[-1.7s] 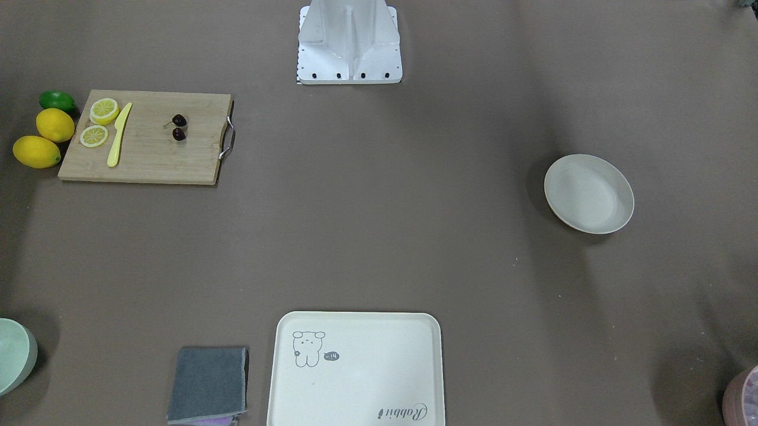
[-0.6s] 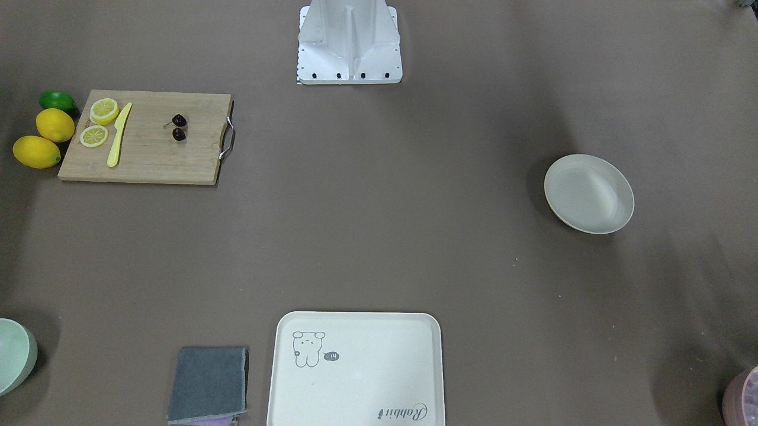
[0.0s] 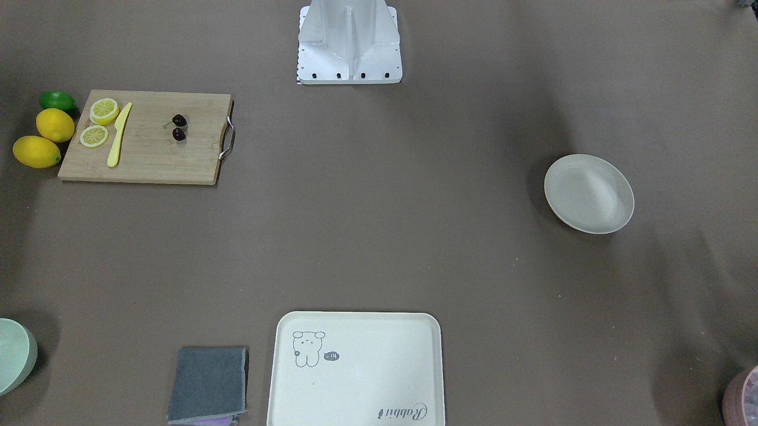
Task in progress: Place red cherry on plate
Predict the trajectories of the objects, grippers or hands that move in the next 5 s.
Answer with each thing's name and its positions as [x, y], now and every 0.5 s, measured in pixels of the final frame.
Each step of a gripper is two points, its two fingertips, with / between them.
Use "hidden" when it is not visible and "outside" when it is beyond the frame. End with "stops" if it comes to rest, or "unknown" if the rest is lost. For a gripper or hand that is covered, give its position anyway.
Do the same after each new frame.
robot's left gripper: outside outside/[740, 143] [728, 172]/[703, 154] [715, 181]/[690, 163] [700, 187]/[674, 170] [680, 194]/[653, 178] [671, 203]/[641, 188] [641, 207]/[612, 195] [634, 206]/[610, 195] [624, 201]/[615, 197] [619, 193]/[618, 193]

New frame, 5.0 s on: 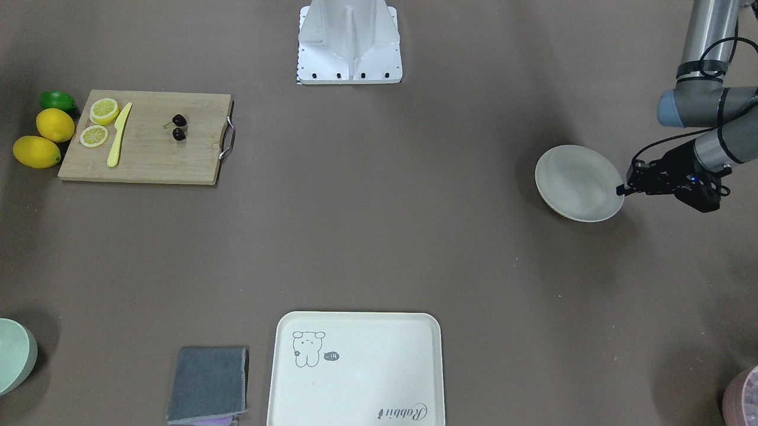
round cream plate: [579, 183] [566, 187] [537, 188] [473, 185] [408, 181] [354, 179] stops
robot's left gripper: [619, 194]/[618, 193] [609, 193]/[608, 192] [556, 204]/[555, 204] [444, 190]/[443, 190] [405, 182]/[404, 182] [399, 177]/[397, 177] [402, 180]/[397, 179] [440, 188]/[402, 182] [561, 190]/[522, 180] [658, 190]/[622, 177] [685, 186]/[652, 173]
robot's right gripper: outside outside outside outside outside outside outside outside outside outside [93, 133]/[42, 138]

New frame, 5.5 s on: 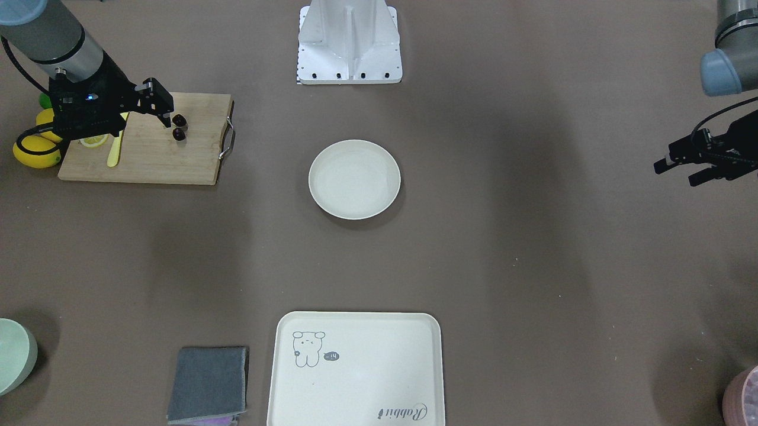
pair of dark red cherries: [178, 127] [178, 127] [178, 127] [178, 127] [178, 127] [178, 127] [178, 126] [186, 113] [195, 99] [210, 92] [257, 110]
robot's left gripper: [689, 182]/[656, 170] [691, 183]/[658, 172] [692, 183]/[659, 172] [695, 182]/[661, 172] [696, 181]/[662, 170] [696, 177]/[663, 166] [696, 174]/[663, 163] [695, 173]/[662, 162] [692, 168]/[659, 157] [693, 164]/[660, 153] [690, 164]/[657, 151]
robot's right gripper: [164, 126]/[116, 133] [161, 118]/[116, 125] [179, 111]/[138, 115] [191, 110]/[151, 113] [190, 127]/[153, 131] [188, 131]/[161, 134] [183, 132]/[173, 133] [184, 126]/[178, 126] [183, 99]/[176, 100] [224, 102]/[216, 102] [266, 118]/[258, 119]

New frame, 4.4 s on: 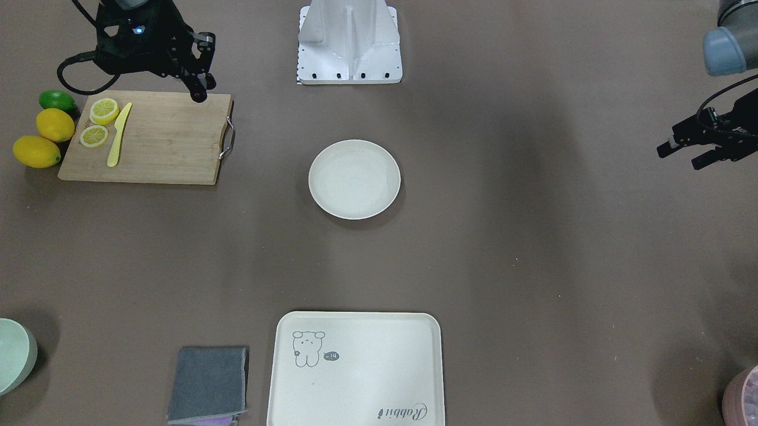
pair of dark red cherries: [201, 89] [248, 106] [294, 124] [324, 137] [348, 149] [367, 159] [362, 160] [357, 161] stops
robot's left gripper: [693, 165]/[660, 154] [691, 164]/[657, 152] [691, 166]/[657, 153] [696, 167]/[662, 152] [706, 151]/[673, 137] [708, 137]/[675, 124] [707, 123]/[674, 109] [708, 119]/[676, 105] [714, 117]/[682, 103] stops
robot's right gripper: [214, 94]/[206, 95] [258, 117]/[250, 118] [295, 124]/[288, 125] [336, 148]/[329, 149] [377, 162]/[370, 163] [370, 165]/[363, 166] [357, 163]/[351, 164] [360, 164]/[347, 166] [375, 146]/[332, 155] [335, 116]/[283, 123] [178, 141]/[117, 145]

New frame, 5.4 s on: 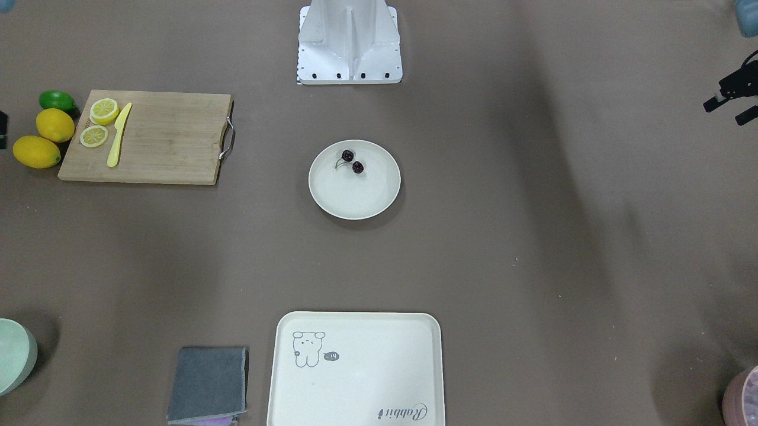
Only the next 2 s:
robot's left gripper: [735, 121]/[705, 109] [757, 116]/[728, 106] [753, 121]/[722, 112] [757, 119]/[725, 109] outside/[746, 114]
robot's right gripper: [10, 139]/outside outside outside outside outside

